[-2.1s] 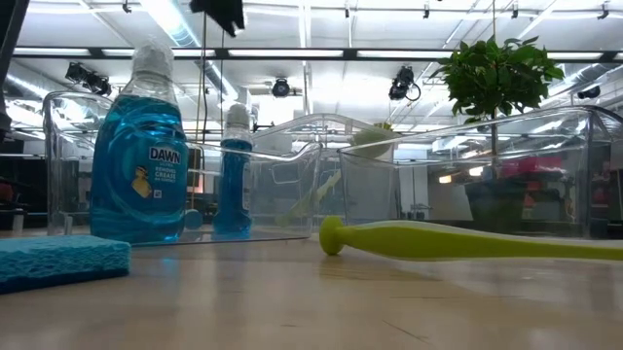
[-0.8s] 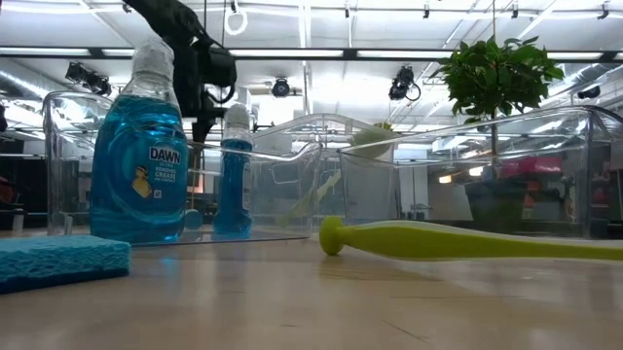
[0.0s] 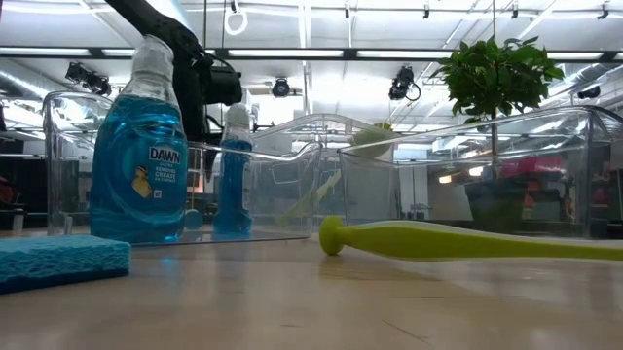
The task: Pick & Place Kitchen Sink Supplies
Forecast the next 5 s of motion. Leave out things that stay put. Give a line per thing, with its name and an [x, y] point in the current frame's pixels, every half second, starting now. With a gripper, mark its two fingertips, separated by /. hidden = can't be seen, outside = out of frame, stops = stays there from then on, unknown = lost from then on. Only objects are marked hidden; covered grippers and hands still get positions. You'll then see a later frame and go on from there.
blue dish brush: [193, 220] [193, 220] [193, 220] [193, 220] [193, 220] [199, 218] [200, 197] [206, 150] [230, 94] [260, 92] [290, 90]
robot's left gripper: [189, 185]/[209, 184] [184, 197]/[204, 195] [186, 206]/[205, 204] [183, 217]/[202, 216] [183, 225]/[201, 224] [188, 225]/[193, 225] [180, 202]/[185, 202] [191, 150]/[196, 150] [252, 73]/[254, 70] [289, 35]/[291, 31] [313, 76]/[315, 73]

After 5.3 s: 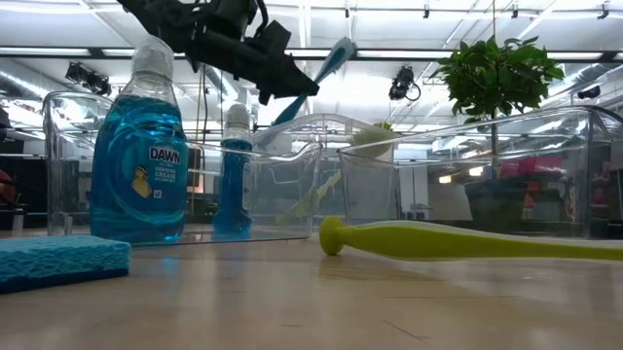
blue dish brush: [309, 88] [320, 105] [314, 151] [308, 175] stops
robot's left gripper: [319, 91]/[320, 89] [326, 104]/[326, 102] [323, 112]/[324, 109] [320, 92]/[324, 86] [300, 69]/[306, 61] [301, 43]/[304, 30] [309, 7]/outside outside outside outside outside

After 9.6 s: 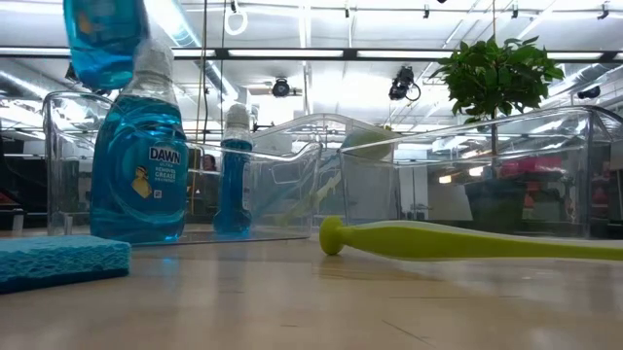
blue dish soap bottle: [105, 21] [118, 55] [122, 76] [120, 88] [126, 106] [132, 123] [118, 149] [109, 163] stops
robot's left gripper: outside [131, 11]/outside [120, 34]/[128, 23] [123, 40]/[133, 30] [135, 62]/[144, 54] [141, 74]/[152, 68] [125, 97]/[137, 92] [117, 111]/[130, 107] [109, 110]/[129, 101] [116, 66]/[130, 52] [172, 50]/[185, 40]

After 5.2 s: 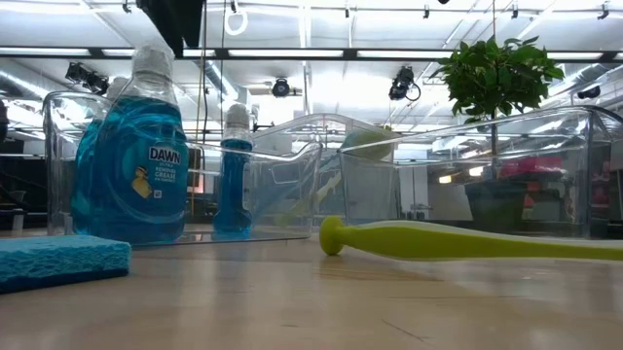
robot's left gripper: [180, 58]/[193, 52] [201, 78]/[213, 75] [216, 102]/[231, 94] [217, 147]/[229, 141] [216, 176]/[229, 169] [217, 197]/[223, 195] [222, 202]/[229, 200] [219, 219]/[228, 217] [229, 216]/[237, 213] [228, 217]/[235, 216] [228, 226]/[235, 225]

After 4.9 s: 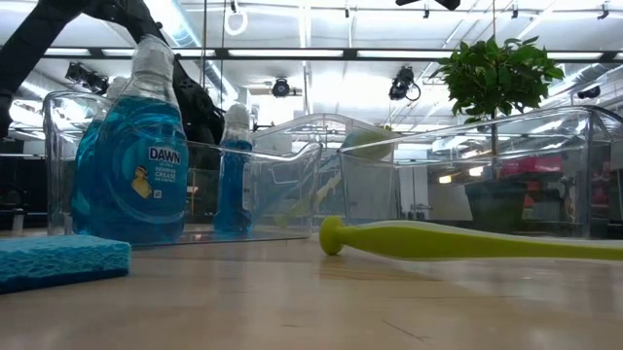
blue sponge: hidden hidden [219, 201] [241, 158] [287, 76] [330, 17] [342, 17] stops
robot's left gripper: [227, 227]/[235, 225] [230, 226]/[232, 225] [231, 210]/[231, 210] [235, 167]/[235, 167] [288, 79]/[289, 79] [333, 26]/[333, 26] [341, 13]/[341, 13] [341, 16]/[341, 16] [343, 17]/[343, 17] [345, 16]/[345, 17] [334, 17]/[338, 19]
robot's right gripper: outside/[397, 3] outside/[396, 3] outside/[396, 2] outside/[396, 3] outside/[391, 5] outside outside/[379, 7] outside/[356, 17] [339, 1]/[352, 20] [343, 10]/[348, 17] [345, 13]/[345, 14]

